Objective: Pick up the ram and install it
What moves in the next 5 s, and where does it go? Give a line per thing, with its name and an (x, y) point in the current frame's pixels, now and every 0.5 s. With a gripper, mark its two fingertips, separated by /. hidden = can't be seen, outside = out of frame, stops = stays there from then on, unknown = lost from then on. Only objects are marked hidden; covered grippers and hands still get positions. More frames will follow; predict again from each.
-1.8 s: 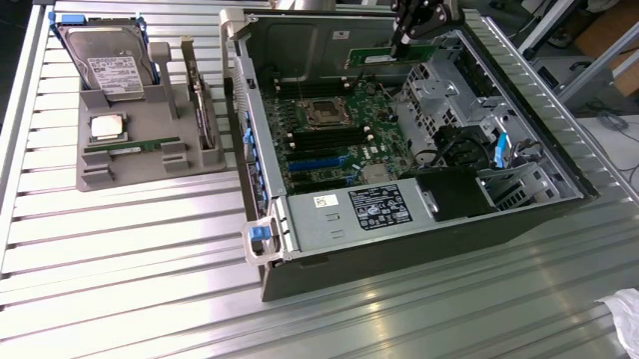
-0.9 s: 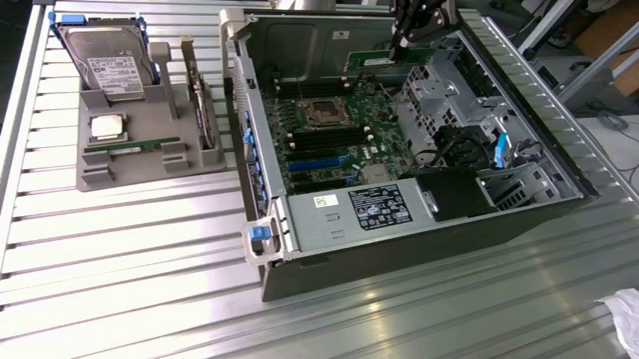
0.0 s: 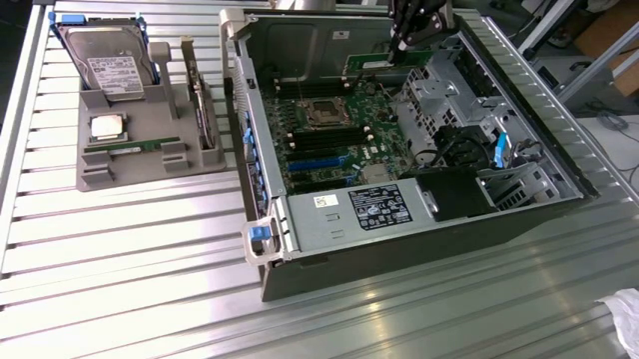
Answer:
green RAM stick: (388, 62) (388, 63) (388, 64) (386, 66) (386, 67) (385, 68) (385, 70) (384, 71) stops
gripper: (374, 119)/(374, 121) (373, 120)/(374, 122) (373, 122)/(373, 123) (373, 123)/(373, 125) (372, 125)/(373, 126) (372, 126)/(372, 128) (372, 127)/(372, 129) stops

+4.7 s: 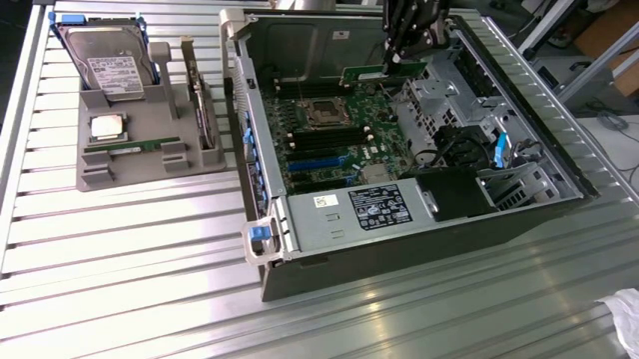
green RAM stick: (383, 74) (383, 75) (382, 76) (382, 77) (381, 78) (380, 80) (380, 82) (379, 83) (378, 85) (377, 89) (375, 92)
gripper: (371, 131)/(371, 133) (370, 133)/(371, 134) (370, 135)/(370, 136) (370, 136)/(370, 138) (369, 137)/(370, 139) (369, 139)/(370, 140) (369, 140)/(369, 142) (368, 142)/(369, 143) (368, 143)/(368, 145) (366, 151)/(367, 152) (366, 152)/(366, 153)

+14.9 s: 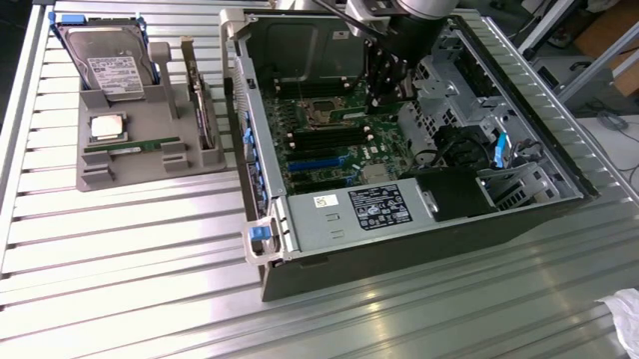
green RAM stick: (365, 114) (365, 115) (364, 116) (364, 117) (363, 118) (362, 119) (362, 120) (361, 122) stops
gripper: (361, 175)/(361, 176) (360, 176)/(361, 178) (360, 177)/(360, 179) (360, 178)/(360, 180) (359, 180)/(360, 181) (359, 181)/(360, 182) (359, 183)/(359, 184) (358, 184)/(359, 186) stops

